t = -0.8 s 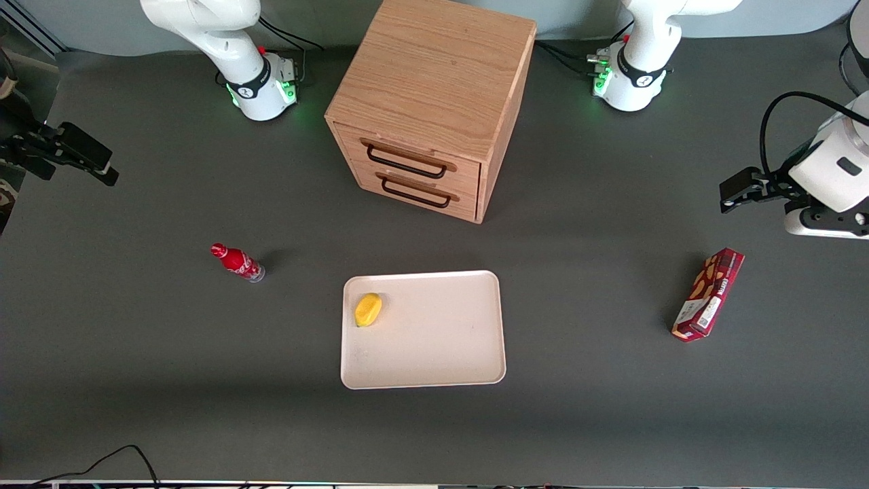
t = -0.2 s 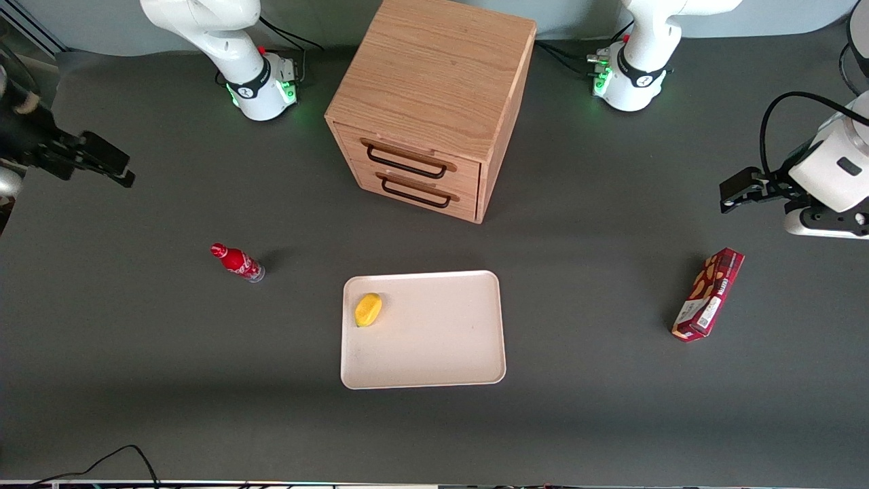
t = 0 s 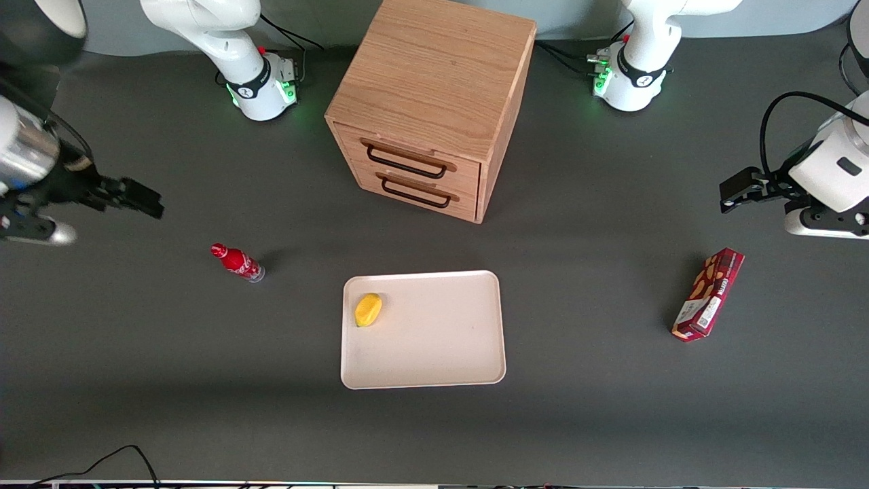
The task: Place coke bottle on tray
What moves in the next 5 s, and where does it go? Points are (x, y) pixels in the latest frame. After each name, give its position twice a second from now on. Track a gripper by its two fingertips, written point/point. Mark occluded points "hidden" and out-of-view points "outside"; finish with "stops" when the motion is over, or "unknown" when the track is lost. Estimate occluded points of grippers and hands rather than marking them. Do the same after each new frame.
red coke bottle: (239, 264) (239, 264) (239, 264) (239, 264) (253, 273) (267, 283) (291, 306) (327, 343) (342, 349) (356, 355) (354, 361)
gripper: (107, 206)/(159, 213) (167, 255)/(208, 262) (196, 253)/(233, 260) (206, 253)/(235, 258) (218, 255)/(230, 257) (213, 261)/(227, 263) (279, 292)/(294, 293) (303, 332)/(317, 334) (322, 341)/(335, 342) (337, 342)/(350, 343) (309, 352)/(349, 357)

